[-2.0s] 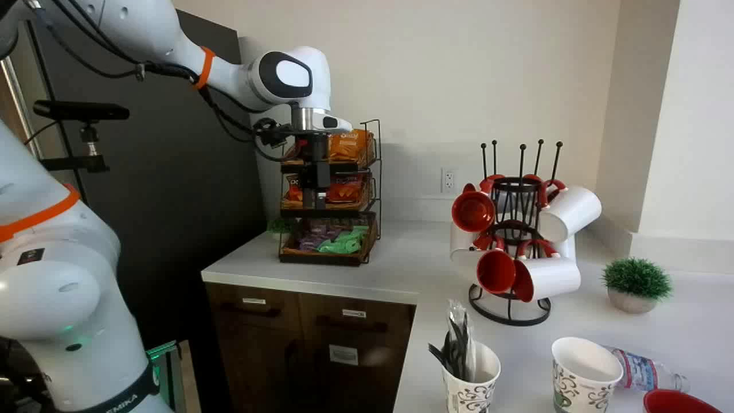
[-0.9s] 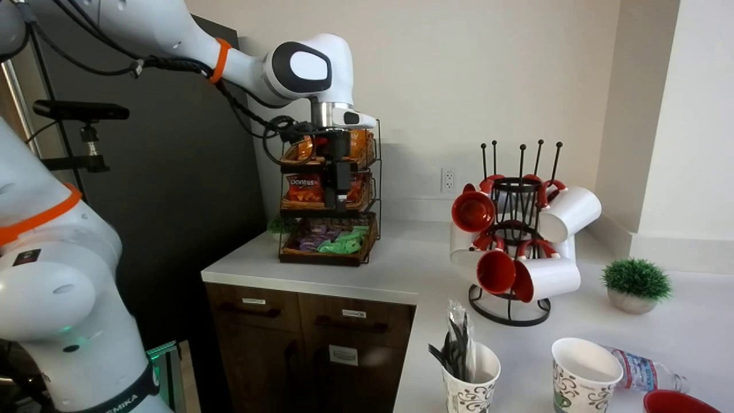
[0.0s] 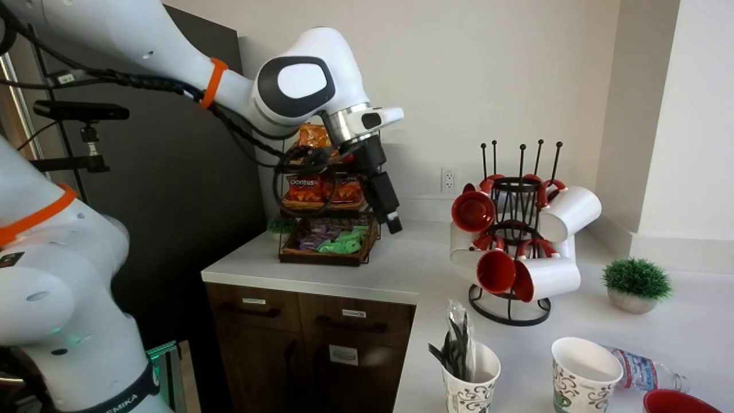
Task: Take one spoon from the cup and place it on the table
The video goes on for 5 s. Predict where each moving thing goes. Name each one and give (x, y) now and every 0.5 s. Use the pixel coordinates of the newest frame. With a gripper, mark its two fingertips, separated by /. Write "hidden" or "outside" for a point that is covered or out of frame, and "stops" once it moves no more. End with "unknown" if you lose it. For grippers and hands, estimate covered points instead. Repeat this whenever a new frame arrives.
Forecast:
gripper: (398, 232)/(385, 224) (410, 270)/(403, 254) (413, 268)/(406, 252) (420, 295)/(412, 272) (420, 329)/(409, 300) (434, 352)/(419, 317) (433, 351)/(418, 317) (434, 358)/(419, 323) (436, 362)/(426, 341) (439, 362)/(426, 337) (438, 363)/(427, 345)

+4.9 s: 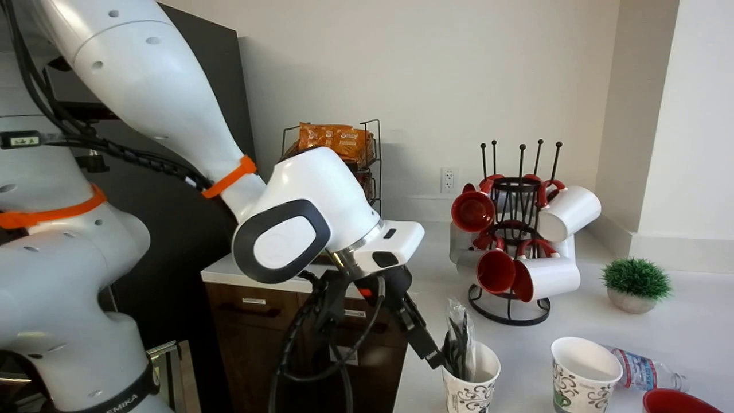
black plastic spoon: (453, 372) (455, 373) (460, 366) (464, 360) (469, 350) (475, 332) (481, 305) (505, 291) (556, 351) hidden hidden
gripper: (438, 363)/(426, 341) (442, 356)/(436, 348) (444, 349)/(442, 347) (448, 333)/(447, 332) (455, 320)/(454, 319) (459, 302)/(458, 301) (462, 273)/(461, 273) (470, 254)/(469, 254) (512, 293)/(511, 292) (522, 405)/(520, 402) outside

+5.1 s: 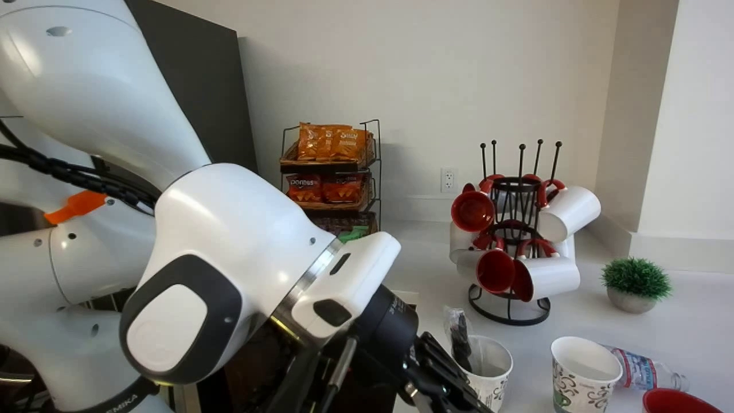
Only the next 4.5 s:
gripper: outside outside outside outside outside outside outside outside (397, 385)/(385, 347) (312, 389)/(306, 345)

